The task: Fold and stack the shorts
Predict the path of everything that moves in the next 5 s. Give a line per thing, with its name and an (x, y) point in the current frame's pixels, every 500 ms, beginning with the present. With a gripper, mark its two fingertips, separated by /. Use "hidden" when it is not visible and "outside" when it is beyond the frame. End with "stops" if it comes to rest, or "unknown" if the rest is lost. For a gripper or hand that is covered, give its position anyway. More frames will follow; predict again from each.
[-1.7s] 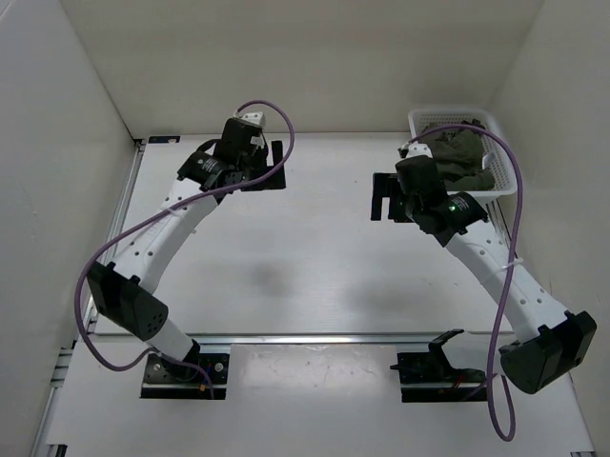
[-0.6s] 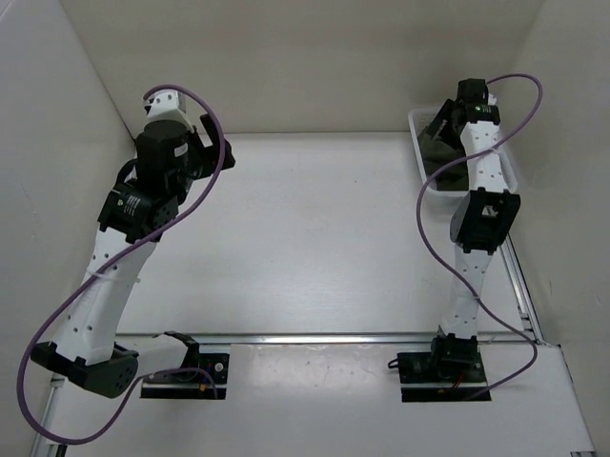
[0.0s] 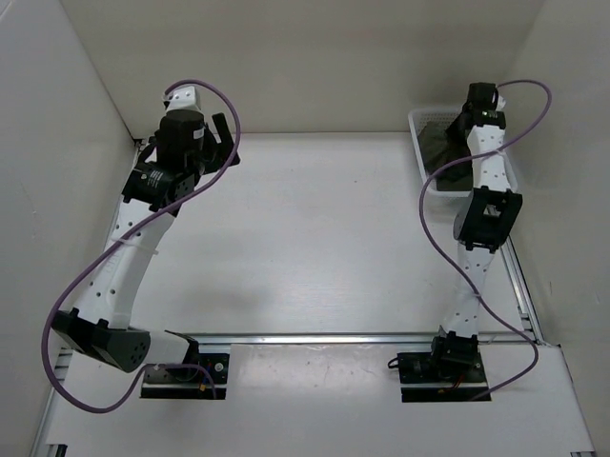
olive green shorts: (456, 155) (352, 205) (286, 237) (286, 237) (286, 216) (289, 177) (296, 196) (292, 215) (291, 215) (290, 210) (279, 165)
robot's left gripper: (196, 156)/(231, 147) (156, 165)/(188, 147) (178, 205)/(207, 190) (213, 236)/(237, 221) (236, 234)/(236, 234) (224, 124)/(224, 124) (222, 237)/(243, 223) (200, 247)/(223, 229) (199, 241)/(214, 227) (207, 233)/(207, 233) (189, 160)/(189, 160)
robot's right gripper: (450, 139)/(450, 139) (390, 59)/(390, 59) (328, 254)/(357, 248) (312, 205)/(341, 210) (309, 205)/(309, 205) (343, 95)/(343, 95) (372, 240)/(406, 239) (347, 260)/(377, 268) (312, 268)/(334, 288) (313, 268)/(313, 268) (336, 147)/(336, 147)

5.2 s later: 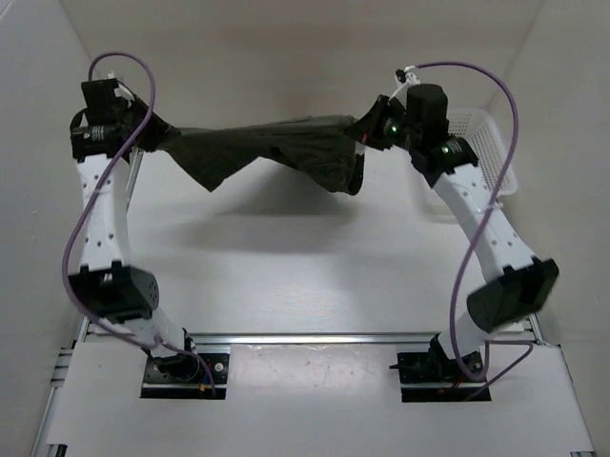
olive green shorts: (274, 150) (282, 205) (286, 231) (285, 231) (284, 209) (275, 172) (256, 211) (272, 235) (289, 232) (291, 221) (292, 222)
robot's left gripper: (177, 132)/(177, 132) (190, 271)/(209, 250) (189, 274)/(206, 253) (195, 273)/(207, 258) (199, 251)/(199, 251) (156, 140)/(156, 140) (100, 132)/(100, 132) (181, 137)/(181, 137) (205, 162)/(205, 162) (198, 176)/(214, 166) (203, 225)/(226, 214)
robot's right gripper: (347, 131)/(347, 131) (364, 278)/(387, 281) (351, 274)/(371, 296) (341, 270)/(355, 293) (346, 250)/(346, 250) (363, 152)/(363, 152) (399, 177)/(399, 177) (368, 194)/(368, 194) (356, 182)/(356, 182) (349, 179)/(373, 182) (365, 205)/(394, 212)

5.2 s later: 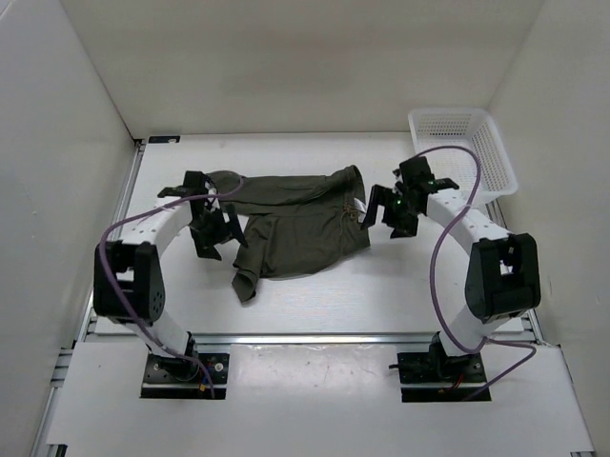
olive green shorts: (292, 222) (292, 222) (278, 226) (277, 226) (281, 227) (286, 234) (291, 240) stops
robot's left gripper: (222, 257)/(246, 245) (239, 257)/(239, 257) (185, 221)/(204, 206) (187, 257)/(211, 238) (217, 281)/(219, 279) (208, 291)/(228, 270) (201, 198)/(219, 184) (208, 200)/(227, 187) (210, 205)/(229, 194) (214, 208)/(222, 203) (218, 198)/(218, 198)
robot's right gripper: (362, 227)/(390, 235) (354, 242)/(363, 247) (360, 237)/(360, 237) (361, 241)/(361, 241) (364, 242)/(364, 242) (367, 264)/(389, 273) (363, 203)/(387, 212) (347, 196)/(363, 205) (355, 196)/(357, 197) stops

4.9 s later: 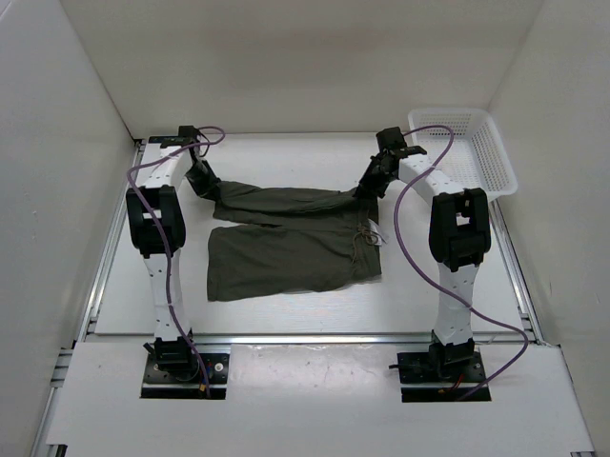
olive green shorts: (291, 240) (291, 236) (296, 247) (297, 261) (298, 263) (299, 261) (304, 259) (315, 260) (311, 258) (301, 261) (286, 264)
robot's left gripper: (219, 200)/(219, 200) (211, 182)/(211, 182) (212, 225)/(212, 225) (214, 288)/(227, 278) (210, 263)/(234, 246) (220, 246)/(241, 235) (222, 244)/(241, 234) (230, 255)/(250, 246) (232, 248)/(250, 239) (237, 264)/(237, 264) (242, 266)/(242, 266)
robot's right gripper: (355, 196)/(357, 197) (357, 189)/(359, 191) (371, 212)/(373, 213) (377, 273)/(382, 275) (372, 257)/(400, 271) (370, 263)/(390, 281) (376, 269)/(377, 270) (400, 251)/(401, 252) (376, 223)/(378, 223) (358, 220)/(360, 220) (292, 233)/(293, 232)

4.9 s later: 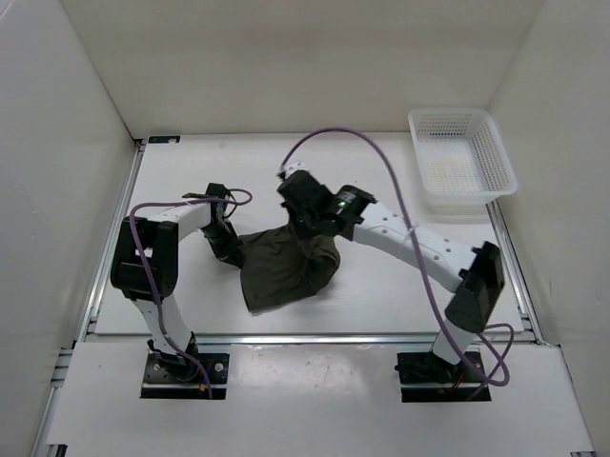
olive green shorts: (288, 264) (279, 267) (279, 267) (279, 267) (279, 266) (287, 267) (294, 272) (294, 277) stops
robot's left gripper: (242, 266)/(242, 266) (210, 249)/(228, 235) (220, 246)/(238, 235) (250, 264)/(263, 258) (259, 252)/(259, 252) (260, 255)/(260, 255) (263, 276)/(263, 276) (268, 282)/(268, 282) (264, 288)/(266, 287) (265, 253)/(266, 252) (255, 258)/(255, 258)
robot's right gripper: (301, 229)/(303, 228) (240, 268)/(267, 248) (307, 245)/(316, 242) (311, 267)/(335, 261) (309, 277)/(328, 268) (327, 266)/(327, 266) (336, 283)/(351, 278) (312, 254)/(314, 254) (319, 289)/(319, 289) (312, 251)/(314, 250) (316, 258)/(316, 258)

